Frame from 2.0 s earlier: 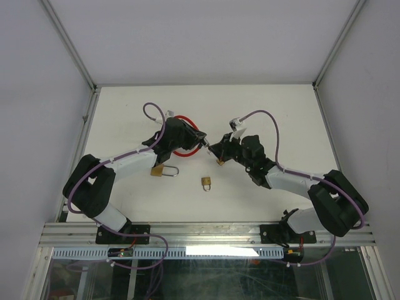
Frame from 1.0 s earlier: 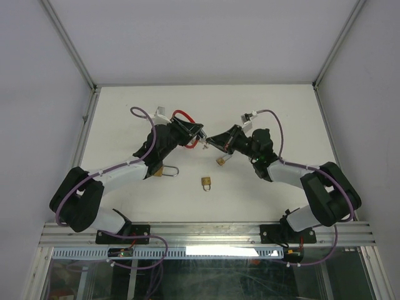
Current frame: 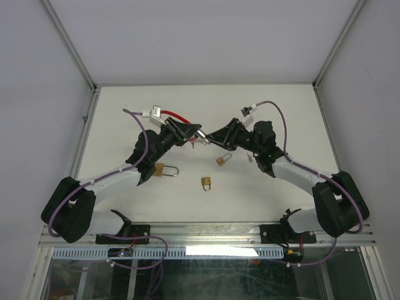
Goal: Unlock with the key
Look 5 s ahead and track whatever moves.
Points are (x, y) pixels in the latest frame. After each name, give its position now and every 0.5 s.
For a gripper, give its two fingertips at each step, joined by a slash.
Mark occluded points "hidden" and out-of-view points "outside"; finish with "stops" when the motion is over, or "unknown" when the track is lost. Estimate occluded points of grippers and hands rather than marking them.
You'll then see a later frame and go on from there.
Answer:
red cable lock: (182, 126) (186, 132) (185, 137) (185, 138) (185, 137) (185, 137) (185, 137) (186, 137) (189, 141) (197, 129) (218, 107)
silver cable-lock keys: (206, 141) (208, 146) (208, 150) (208, 149) (209, 149) (209, 148) hidden hidden hidden (231, 113) (264, 87)
robot's left gripper: (199, 127)/(201, 125) (202, 132)/(205, 130) (201, 136)/(204, 134) (201, 136)/(204, 134) (202, 134)/(205, 132) (201, 135)/(204, 133) (202, 135)/(204, 133) (198, 136)/(205, 131) (181, 138)/(197, 136) (169, 142)/(185, 136) (168, 145)/(184, 137)
robot's right gripper: (207, 136)/(210, 138) (205, 145)/(214, 135) (203, 150)/(211, 140) (207, 149)/(212, 143) (208, 147)/(210, 144) (202, 148)/(212, 139) (197, 145)/(206, 139) (202, 142)/(205, 140) (206, 135)/(210, 134) (219, 101)/(222, 102) (261, 68)/(262, 71)

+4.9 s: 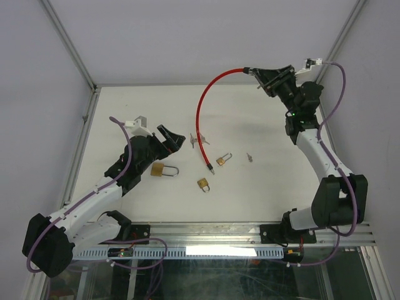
red cable lock: (214, 107) (240, 111) (241, 129) (245, 135) (253, 137) (251, 136) (245, 133) (245, 133) (245, 133) (247, 130) (252, 126)
silver cable-lock keys: (261, 84) (284, 109) (292, 141) hidden hidden hidden (286, 174) hidden hidden hidden hidden
robot's left gripper: (168, 145)/(184, 137) (169, 145)/(184, 137) (166, 148)/(181, 140) (161, 153)/(176, 142) (158, 157)/(173, 146) (153, 156)/(169, 145) (160, 157)/(176, 147) (172, 136)/(189, 129) (184, 139)/(196, 138) (190, 142)/(193, 143) (200, 138)/(201, 138)
robot's right gripper: (254, 69)/(256, 72) (282, 97)/(283, 101) (292, 137)/(292, 141) (299, 151)/(300, 155) (312, 157)/(313, 164) (286, 145)/(298, 158) (290, 148)/(307, 161) (254, 140)/(272, 144) (246, 143)/(263, 145) stops

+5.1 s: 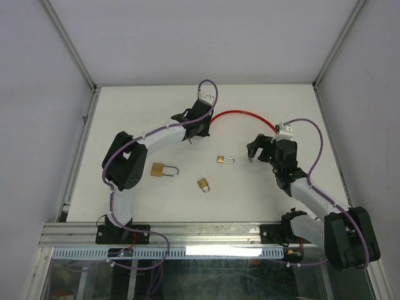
large brass padlock: (164, 170) (164, 170) (164, 170) (164, 170) (164, 170) hidden (173, 165) (174, 165) (175, 165) stops
robot's left gripper: (205, 132)/(206, 132) (208, 137)/(215, 138) (193, 133)/(211, 134) (159, 153)/(179, 148) (147, 168)/(166, 158) (168, 178)/(187, 172) (167, 175)/(188, 170) (164, 171)/(182, 165) (172, 171)/(186, 167) (165, 159)/(185, 151) (149, 151)/(170, 146)
robot's right gripper: (248, 145)/(265, 147) (249, 147)/(266, 150) (243, 153)/(260, 155) (233, 159)/(249, 158) (230, 161)/(246, 160) (230, 161)/(246, 159) (231, 160)/(246, 159) (231, 162)/(247, 160) (231, 164)/(247, 162) (219, 153)/(234, 149) (197, 137)/(206, 132)

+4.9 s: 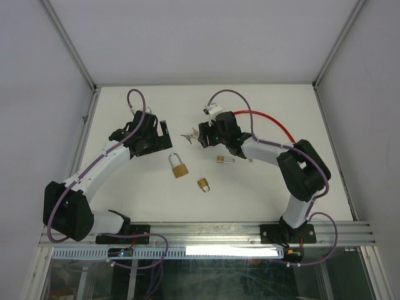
bunch of silver keys: (188, 137) (188, 137) (188, 137) (188, 137) (188, 137) (188, 137) (188, 137) (188, 137) (188, 137) (193, 143) (201, 156)
small bunch of silver keys: (197, 134) (197, 134) (197, 134) hidden hidden hidden hidden (209, 160) stops
robot's left gripper: (149, 151)/(170, 145) (147, 153)/(169, 150) (144, 153)/(166, 149) (153, 156)/(172, 149) (159, 156)/(176, 147) (162, 159)/(179, 149) (161, 159)/(177, 149) (157, 160)/(173, 149) stops
robot's right gripper: (199, 139)/(210, 134) (193, 131)/(199, 128) (195, 137)/(198, 135) (204, 157)/(207, 156) (201, 156)/(210, 152) (204, 161)/(212, 158) (198, 160)/(207, 155) (193, 155)/(202, 150) (186, 137)/(194, 132) (190, 140)/(192, 139) (201, 153)/(201, 153)

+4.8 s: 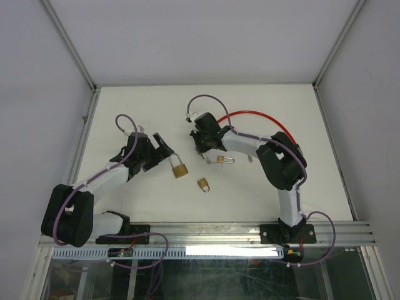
bunch of silver keys: (200, 154) (202, 160) (193, 157) (187, 160) (187, 161) (186, 160) (186, 159) (188, 154) (192, 151) (196, 156) (196, 156)
robot's left gripper: (157, 162)/(173, 151) (166, 157)/(179, 146) (173, 155)/(184, 145) (180, 155)/(186, 148) (183, 151)/(184, 150) (182, 158)/(187, 153) (184, 151)/(185, 151) (176, 152)/(182, 147) (158, 156)/(172, 146) stops
robot's right gripper: (198, 149)/(198, 149) (200, 156)/(200, 156) (192, 156)/(192, 156) (186, 159)/(186, 159) (187, 160)/(187, 160) (186, 158)/(186, 158) (186, 157)/(186, 157) (192, 156)/(192, 156) (193, 149)/(193, 149) (198, 158)/(205, 155) (192, 152)/(199, 147)

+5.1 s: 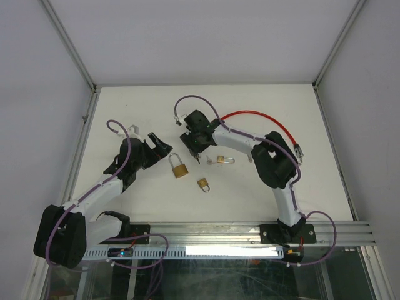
bunch of silver keys: (196, 156) (196, 156) (195, 159) (191, 158) (185, 154) stops
robot's left gripper: (156, 157)/(171, 147) (156, 157)/(171, 147) (160, 156)/(174, 147) (173, 152)/(182, 144) (179, 147)/(183, 143) (181, 145)/(182, 144) (180, 145)/(180, 145) (183, 144)/(183, 144) stops
robot's right gripper: (192, 154)/(199, 149) (196, 157)/(198, 155) (196, 158)/(196, 158) (193, 156)/(193, 156) (187, 152)/(187, 152) (185, 152)/(185, 152) (186, 151)/(186, 151) (187, 150)/(191, 148) (184, 155)/(185, 154) stops

